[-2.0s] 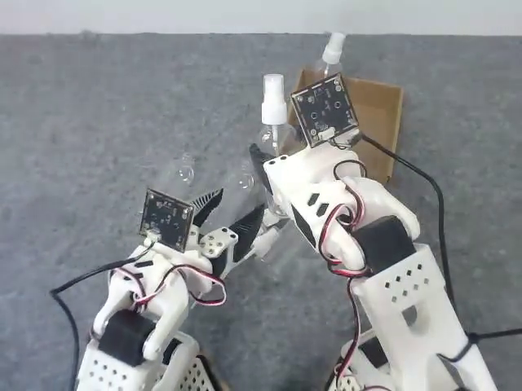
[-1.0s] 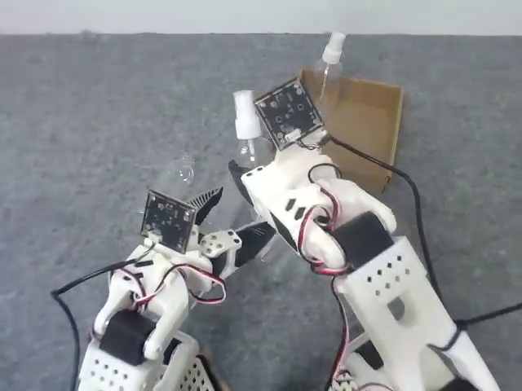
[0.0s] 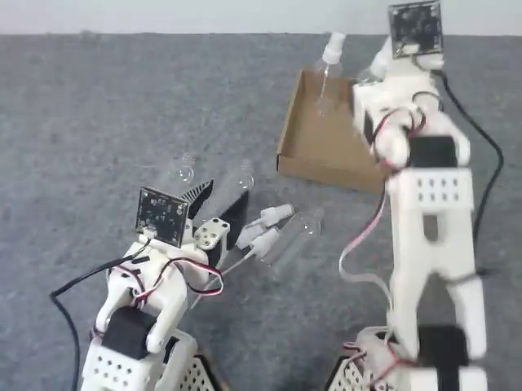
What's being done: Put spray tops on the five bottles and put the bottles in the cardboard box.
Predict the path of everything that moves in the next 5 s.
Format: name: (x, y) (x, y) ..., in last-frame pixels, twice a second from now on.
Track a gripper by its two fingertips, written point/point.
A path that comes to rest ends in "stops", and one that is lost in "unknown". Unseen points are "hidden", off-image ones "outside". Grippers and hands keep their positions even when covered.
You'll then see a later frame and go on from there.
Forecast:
clear bottle with spray top: (369, 96) (378, 91) (380, 91) (381, 91) (381, 89) (382, 88) stops
left gripper: (214, 180)/(249, 191) (215, 180)/(221, 181) stops
right gripper: (352, 81)/(390, 82) (363, 81)/(396, 84) (363, 82)/(397, 85) (363, 83)/(398, 86) (363, 83)/(398, 86) (362, 84)/(399, 86) (362, 84)/(401, 86) (361, 85)/(402, 87) (360, 87)/(402, 87) (350, 96)/(394, 95) (329, 116)/(373, 114)

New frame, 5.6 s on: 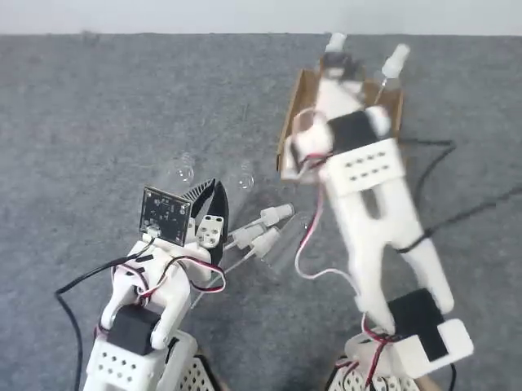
clear plastic bottle: (293, 242) (293, 242) (293, 242) (299, 253) (310, 258) (351, 257) (427, 253) (476, 255) (494, 251) stops
left gripper: (214, 179)/(220, 181) (214, 179)/(220, 181) (214, 179)/(220, 181) (214, 179)/(220, 181) (214, 179)/(220, 181) (220, 185)/(226, 187) (237, 200)/(244, 203) (261, 217)/(270, 224) (258, 204)/(276, 220) (261, 205)/(278, 226) (262, 195)/(270, 205)
right gripper: (303, 140)/(347, 137) (291, 187)/(333, 184) (279, 234)/(319, 231) (284, 247)/(314, 243) (295, 253)/(323, 248) (336, 254)/(365, 250) (414, 254)/(443, 249) (463, 261)/(491, 250) (483, 257)/(509, 245) stops

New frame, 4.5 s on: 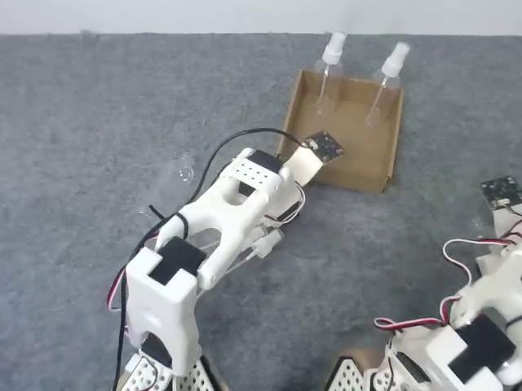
clear plastic bottle: (494, 251) (492, 251) hidden hidden hidden hidden hidden hidden hidden (262, 226) (237, 234)
white spray top with tube: (261, 222) hidden hidden hidden hidden hidden hidden hidden (159, 151) (125, 146) (112, 124)
left gripper: (261, 205)/(278, 226) (262, 195)/(270, 205) (228, 174)/(238, 181) (201, 174)/(212, 179) (188, 187)/(200, 191) (189, 187)/(201, 191) (189, 187)/(201, 191) (179, 173)/(191, 177) (153, 138)/(168, 140) (109, 119)/(133, 117) (86, 86)/(114, 80)
right gripper: (483, 257)/(509, 245) (480, 257)/(507, 245) (465, 255)/(491, 244) (447, 251)/(474, 241) (433, 247)/(460, 238) (421, 247)/(448, 239) (419, 254)/(446, 245) (408, 237)/(437, 227) (375, 186)/(408, 177) (237, 222)/(268, 202) (205, 226)/(237, 203)

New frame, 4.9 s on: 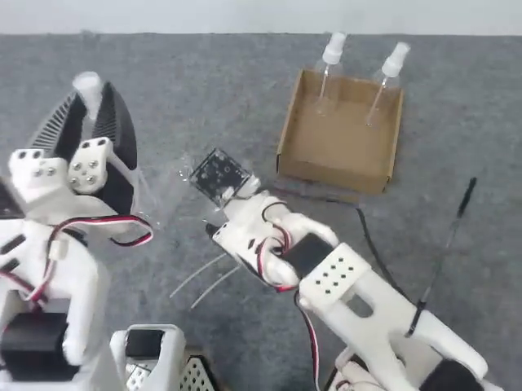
clear plastic bottle: (238, 234) (231, 234) (232, 233) (232, 231) (234, 227) (235, 222) (235, 220) (235, 220) (235, 220) (235, 207) (236, 185)
white spray top with tube: (104, 126) (144, 116) (169, 130) (195, 145) (212, 165) (217, 175) (220, 182) (223, 184) (224, 183) (225, 167) (227, 141)
left gripper: (78, 88)/(107, 82) (119, 79)/(144, 73) (150, 99)/(173, 95) (180, 120)/(201, 116) (197, 141)/(218, 140) (190, 145)/(220, 145) (172, 138)/(207, 139) (164, 135)/(199, 136) (175, 132)/(210, 135) (183, 143)/(222, 149) (185, 166)/(231, 175)
right gripper: (206, 225)/(238, 203) (198, 230)/(232, 204) (200, 228)/(230, 200) (201, 226)/(228, 195) (201, 220)/(229, 191) (205, 214)/(233, 187) (207, 211)/(236, 184) (207, 211)/(236, 184) (207, 211)/(236, 184) (208, 195)/(239, 171) (210, 169)/(246, 150)

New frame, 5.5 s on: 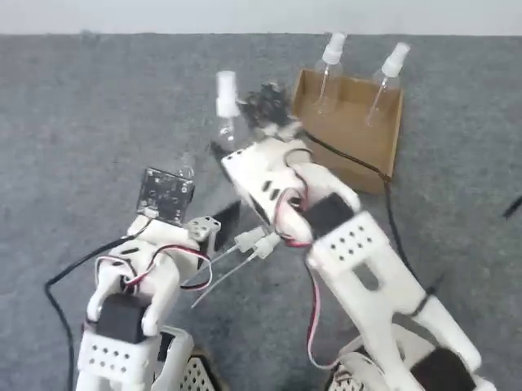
clear plastic bottle: (237, 163) (228, 178) (309, 116) (318, 103) (321, 106) (324, 109) (326, 112) (326, 112) (326, 112) hidden hidden
white spray top with tube: (229, 114) (222, 130) (315, 70) (325, 73) (328, 76) (331, 79) (334, 82) (332, 82) (334, 84) hidden hidden
left gripper: (188, 189)/(240, 201) (192, 189)/(247, 214) (194, 191)/(245, 204) (201, 192)/(217, 195) stops
right gripper: (212, 143)/(252, 128) (203, 160)/(244, 143) (290, 91)/(332, 86) (303, 78)/(339, 80) (305, 84)/(341, 84) (308, 89)/(344, 89) (310, 95)/(346, 93) (310, 95)/(350, 91) (310, 96)/(357, 89) (309, 90)/(362, 81) (301, 91)/(357, 79)

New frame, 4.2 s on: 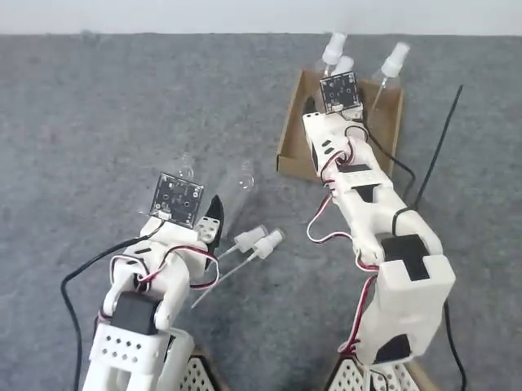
clear plastic bottle: (230, 200) (230, 200) (230, 200) (230, 200) (230, 200) (231, 201) (234, 195) (289, 191) (414, 212) (486, 243) (489, 247)
left gripper: (201, 192)/(217, 195) (202, 193)/(217, 196) (197, 193)/(212, 196) (181, 189)/(196, 192) (157, 187)/(173, 187) (142, 192)/(157, 191) (139, 195)/(154, 194) (160, 202)/(175, 203) (212, 218)/(225, 226) (240, 228)/(254, 239) (235, 228)/(249, 238)
right gripper: (310, 96)/(360, 88) (308, 86)/(363, 76) (289, 110)/(343, 95) (255, 174)/(300, 156) (229, 202)/(270, 188) (218, 201)/(253, 193) (219, 195)/(249, 190) (275, 193)/(306, 185) (400, 218)/(430, 206) (471, 252)/(499, 238) (475, 255)/(502, 241)

